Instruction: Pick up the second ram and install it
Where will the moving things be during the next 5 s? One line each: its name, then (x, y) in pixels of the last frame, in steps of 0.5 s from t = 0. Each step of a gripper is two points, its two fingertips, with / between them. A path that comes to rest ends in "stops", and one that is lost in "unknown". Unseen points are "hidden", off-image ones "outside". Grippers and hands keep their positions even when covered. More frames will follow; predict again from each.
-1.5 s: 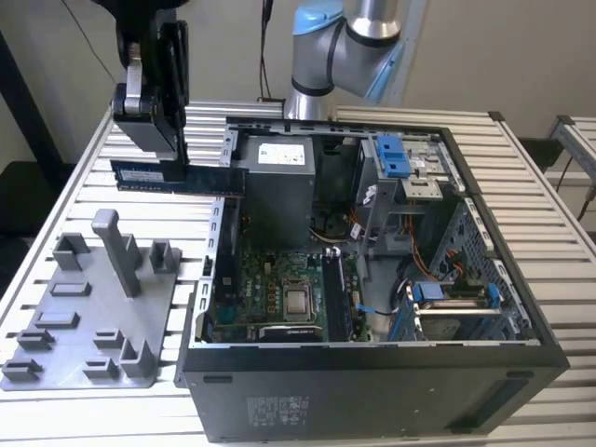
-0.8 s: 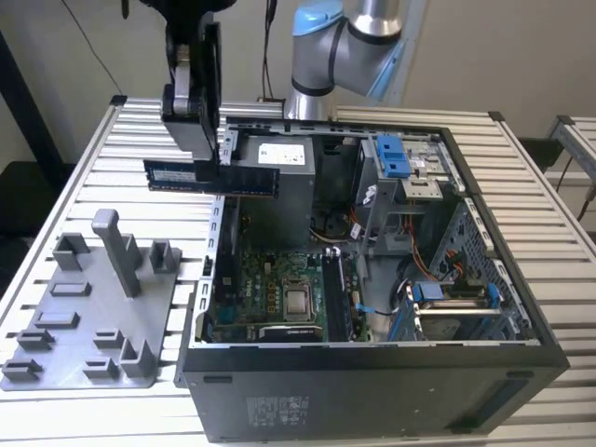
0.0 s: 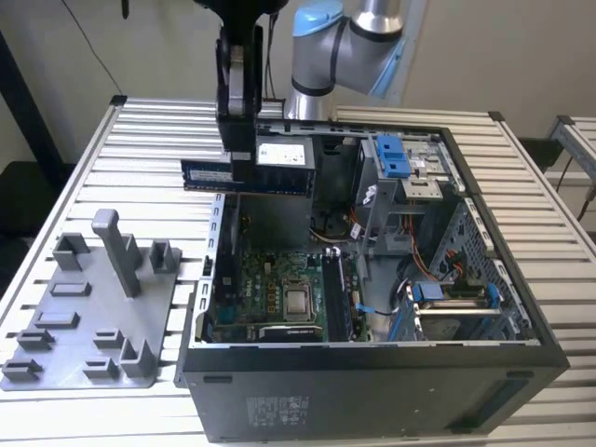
blue RAM stick: (248, 179) (269, 179) (291, 178) (313, 178) (334, 178) (356, 178) (368, 178) (374, 179) (379, 180) stops
black two-finger gripper: (242, 181)/(244, 177) (265, 181)/(266, 177) (288, 181)/(288, 177) (311, 181)/(310, 177) (333, 181)/(332, 177) (355, 181)/(354, 177) (368, 181)/(366, 177) (375, 182)/(373, 178) (380, 182)/(378, 179) stops

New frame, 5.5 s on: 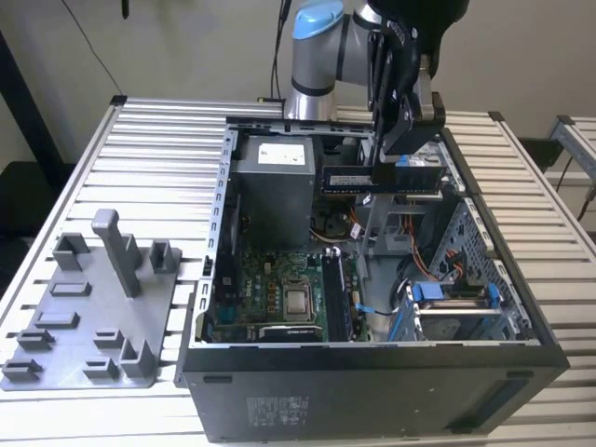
blue RAM stick: (383, 181) (382, 178) (380, 172) (377, 164) (376, 159) (374, 154) (373, 148) (370, 140) (369, 136) (368, 132) (366, 128)
black two-finger gripper: (384, 183)/(381, 180) (383, 181)/(380, 177) (380, 175)/(378, 171) (377, 165)/(376, 162) (375, 161)/(373, 157) (374, 156)/(372, 152) (372, 150)/(370, 146) (369, 142)/(368, 138) (368, 138)/(367, 134) (367, 134)/(366, 131) (366, 130)/(365, 127)

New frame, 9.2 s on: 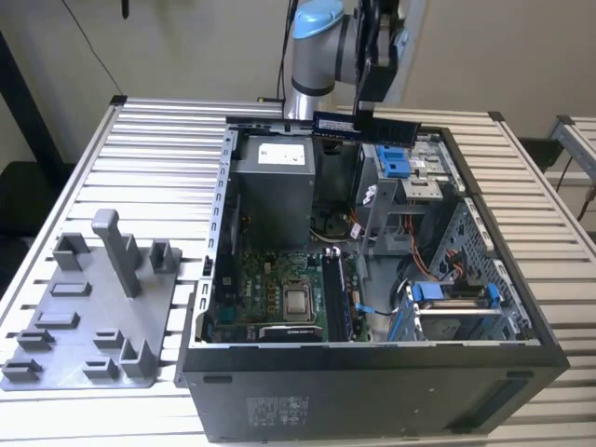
blue RAM stick: (365, 129) (365, 131) (364, 132) (364, 133) (364, 134) (364, 136) (364, 138) (364, 140) stops
black two-finger gripper: (362, 130)/(363, 128) (361, 131)/(363, 128) (361, 132)/(362, 129) (360, 133)/(362, 130) (359, 134)/(361, 131) (358, 135)/(361, 132) (358, 136)/(361, 134) (357, 138)/(361, 135) stops

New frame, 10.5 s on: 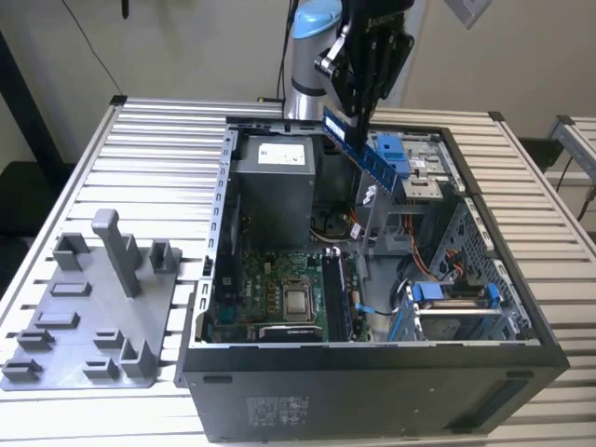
blue RAM stick: (359, 151) (356, 152) (353, 153) (349, 154) (347, 154) (345, 154) (342, 155) (340, 155) stops
black two-finger gripper: (352, 147)/(358, 144) (349, 148)/(355, 146) (346, 149)/(352, 146) (343, 149)/(348, 146) (340, 149)/(346, 147) (337, 149)/(343, 147) (335, 149)/(341, 147) (333, 149)/(339, 147) stops

